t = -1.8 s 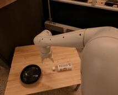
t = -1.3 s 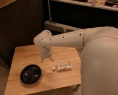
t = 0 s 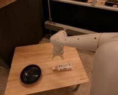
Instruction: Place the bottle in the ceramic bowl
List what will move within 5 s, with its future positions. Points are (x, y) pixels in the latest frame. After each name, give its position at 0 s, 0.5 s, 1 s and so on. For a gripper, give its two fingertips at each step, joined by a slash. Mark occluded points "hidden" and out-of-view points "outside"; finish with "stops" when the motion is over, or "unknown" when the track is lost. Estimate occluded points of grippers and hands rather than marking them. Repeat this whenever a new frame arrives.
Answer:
robot's right gripper: (52, 58)/(62, 58) (57, 56)/(68, 57) (56, 57)/(66, 56) (56, 61)/(63, 55) (56, 61)/(63, 56) (56, 61)/(63, 55) (56, 64)/(60, 55) (57, 65)/(58, 55) (58, 66)/(58, 55) (58, 66)/(58, 55) (60, 68)/(59, 57)

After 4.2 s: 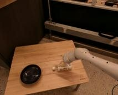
clear plastic bottle with white label: (63, 67) (63, 67) (63, 67) (63, 67) (62, 67) (62, 67) (62, 67) (62, 67) (61, 66) (59, 63) (51, 58)
robot's right gripper: (58, 65)/(58, 55) (59, 66)/(59, 56) (61, 69)/(60, 59) (61, 71)/(60, 61) (59, 71)/(57, 61) (57, 71)/(55, 61) (57, 71)/(55, 62) (56, 69)/(55, 65) (56, 68)/(55, 67) (53, 62)/(53, 61) (44, 58)/(43, 57)

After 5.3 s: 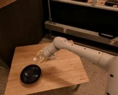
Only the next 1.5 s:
clear plastic bottle with white label: (45, 57) (33, 64) (26, 68) (27, 71)
robot's right gripper: (38, 58)/(37, 57) (25, 66)/(25, 65) (17, 70)/(17, 69) (19, 74)/(18, 73)

